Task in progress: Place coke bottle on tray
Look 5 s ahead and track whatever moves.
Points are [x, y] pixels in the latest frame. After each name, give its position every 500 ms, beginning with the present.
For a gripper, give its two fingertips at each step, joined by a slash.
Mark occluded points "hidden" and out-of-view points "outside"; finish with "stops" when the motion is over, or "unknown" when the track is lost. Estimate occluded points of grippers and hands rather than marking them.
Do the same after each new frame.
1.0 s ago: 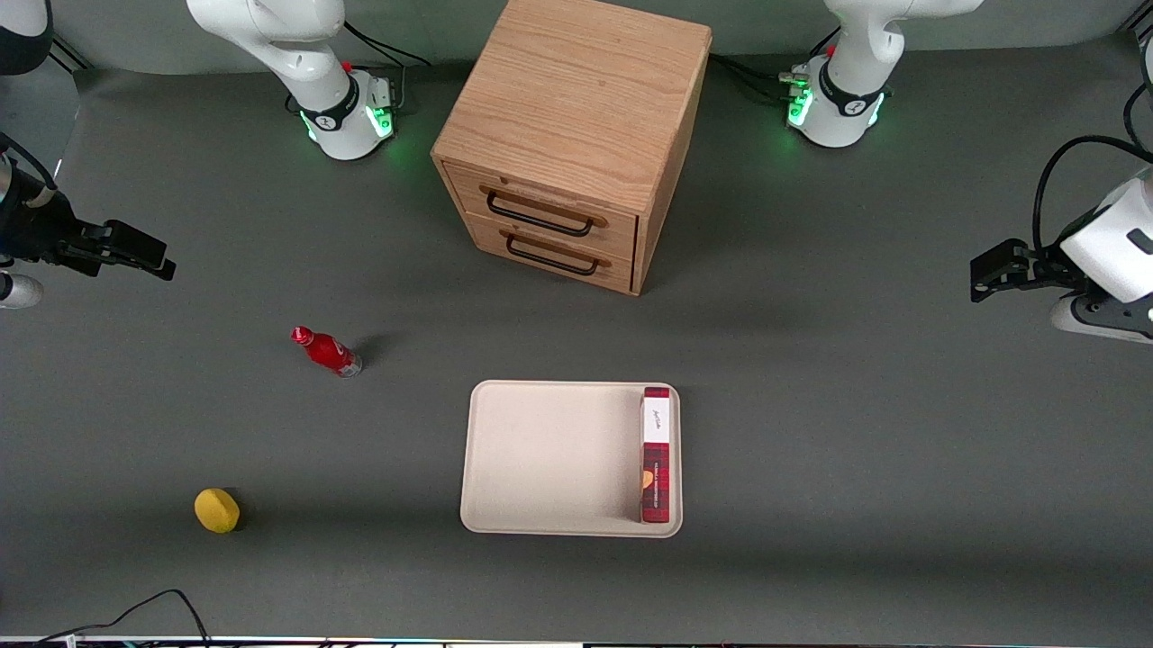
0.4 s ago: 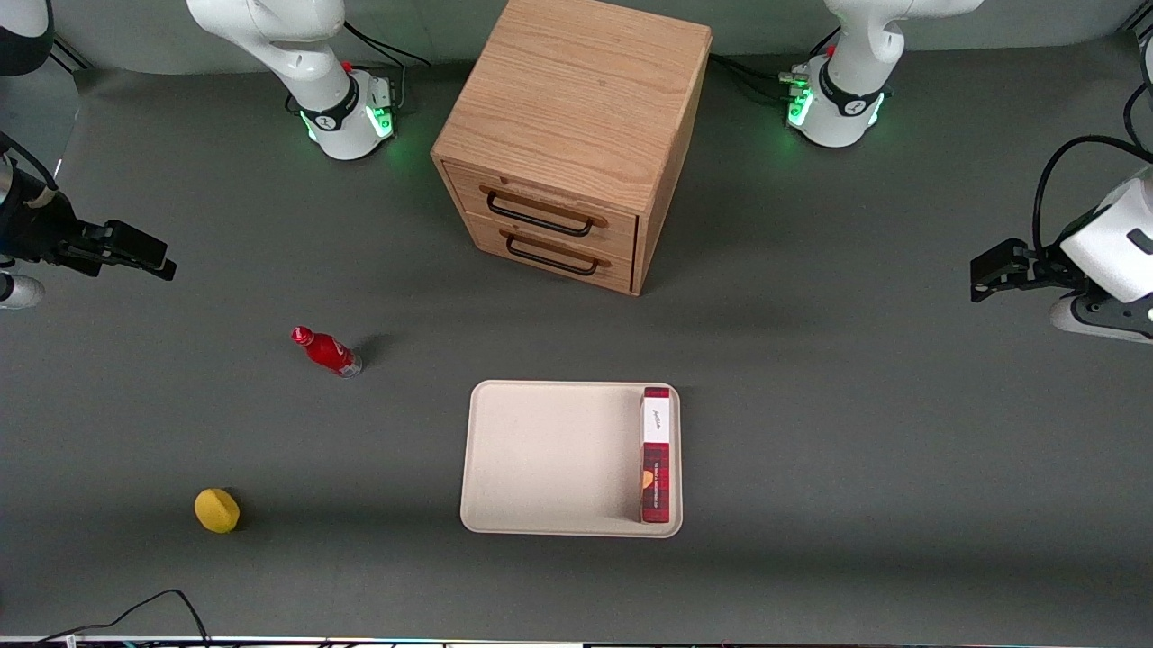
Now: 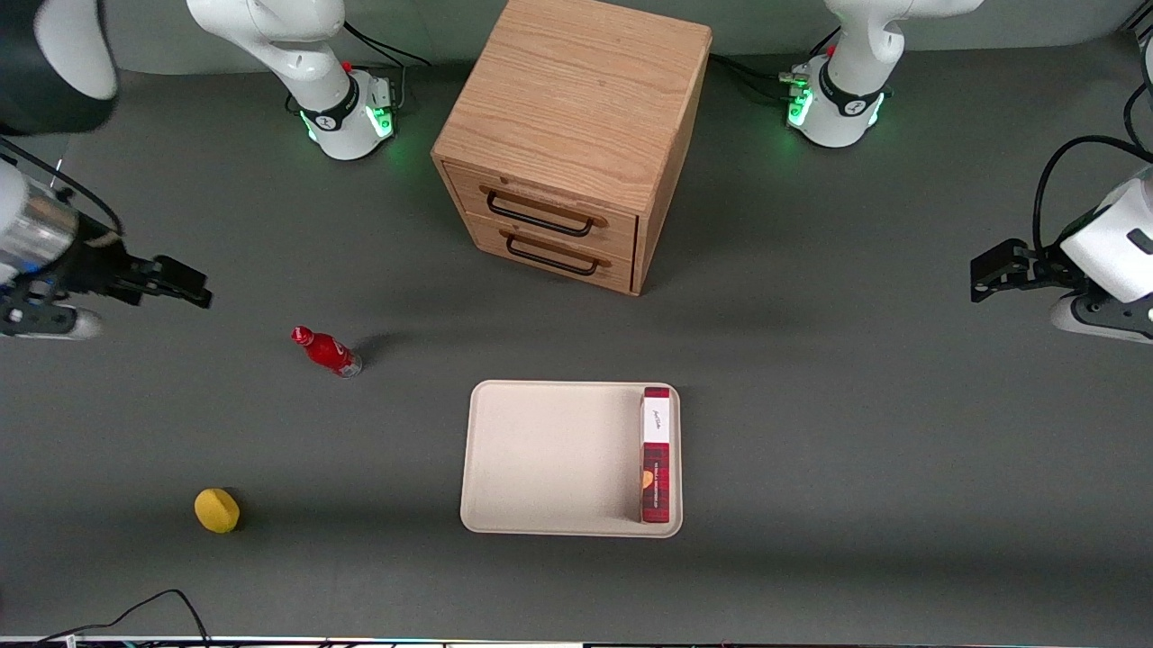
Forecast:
red coke bottle: [328, 353] [328, 353] [328, 353] [328, 353] [314, 345] [262, 318] [227, 303] [286, 347] [407, 424] [473, 467] [490, 480]
gripper: [145, 300]/[209, 302] [231, 333]/[286, 333] [269, 335]/[319, 335] [282, 338]/[326, 338] [298, 341]/[314, 341] [254, 325]/[273, 325] [165, 279]/[187, 280] [233, 325]/[255, 324] [380, 418]/[400, 413] [445, 462]/[464, 456] [464, 469]/[481, 463]

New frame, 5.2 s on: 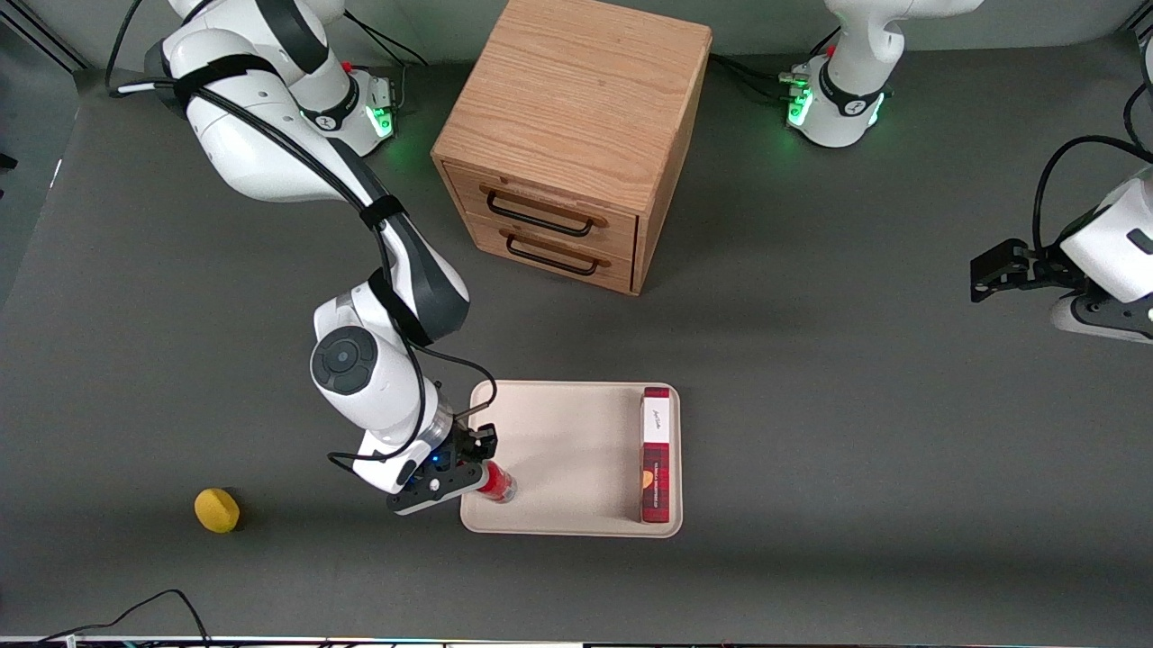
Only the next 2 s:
gripper: [464, 472]/[482, 466] [450, 478]/[492, 463] [403, 463]/[461, 446] [267, 367]/[331, 358] [117, 278]/[183, 273]

